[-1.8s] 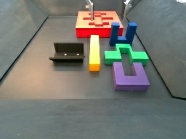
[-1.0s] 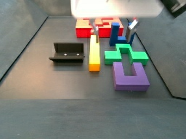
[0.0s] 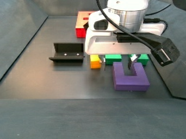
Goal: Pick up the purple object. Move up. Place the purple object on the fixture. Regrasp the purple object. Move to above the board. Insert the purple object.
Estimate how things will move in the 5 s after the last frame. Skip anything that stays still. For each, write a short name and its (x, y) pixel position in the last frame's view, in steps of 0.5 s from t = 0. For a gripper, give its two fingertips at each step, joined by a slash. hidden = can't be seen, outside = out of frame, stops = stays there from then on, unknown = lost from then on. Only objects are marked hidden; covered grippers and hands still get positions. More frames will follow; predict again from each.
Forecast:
purple U-shaped block: (130, 77) (130, 77) (130, 77) (131, 76) (132, 76) (131, 75) (130, 75) (133, 64) (127, 57) (109, 45) (98, 41)
gripper: (103, 68)/(127, 68) (103, 68)/(127, 68) (104, 68)/(127, 67) (110, 68)/(124, 68) (113, 69)/(123, 69) (112, 68)/(122, 68) (111, 67)/(121, 67) (112, 56)/(123, 57) (105, 48)/(117, 49) (91, 34)/(103, 36) (81, 30)/(93, 32)

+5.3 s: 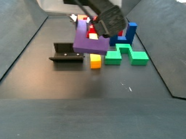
purple U-shaped block: (92, 39) (83, 36) (77, 37) (73, 39) (69, 41) (67, 42) (66, 44) stops
gripper: (76, 28)/(87, 29) (68, 25)/(79, 26) (63, 28)/(73, 29) (59, 31)/(69, 32) (54, 30)/(64, 31) (53, 34)/(62, 34) (47, 35)/(65, 35) (41, 33)/(62, 33) (47, 30)/(68, 31) (42, 24)/(63, 26) (39, 22)/(60, 25)

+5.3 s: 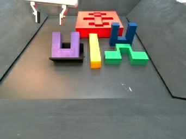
purple U-shaped block: (66, 45) (66, 45) (66, 45) (66, 45) (66, 45) (64, 45) (62, 44) (63, 44) (62, 40) (57, 17) (53, 0)
gripper: (38, 22)/(59, 24) (41, 27)/(63, 28) (43, 30)/(66, 31) (44, 35)/(65, 36) (42, 39)/(63, 39) (49, 41)/(58, 40) (48, 41)/(58, 40) (48, 41)/(58, 40) (49, 40)/(59, 40) (38, 3)/(50, 3) outside

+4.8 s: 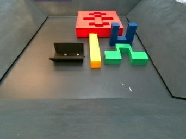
purple U-shaped block: (53, 0) hidden hidden hidden hidden (99, 0) (99, 0) (98, 1) (98, 3) (97, 5) (97, 7)
gripper: outside outside outside outside outside outside outside outside outside outside (87, 0)/(93, 1)

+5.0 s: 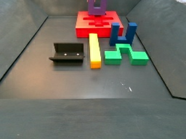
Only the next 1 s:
purple U-shaped block: (97, 7) (98, 9) (98, 11)
gripper: (87, 0)/(93, 1) (88, 1)/(95, 2) (88, 8)/(94, 8)

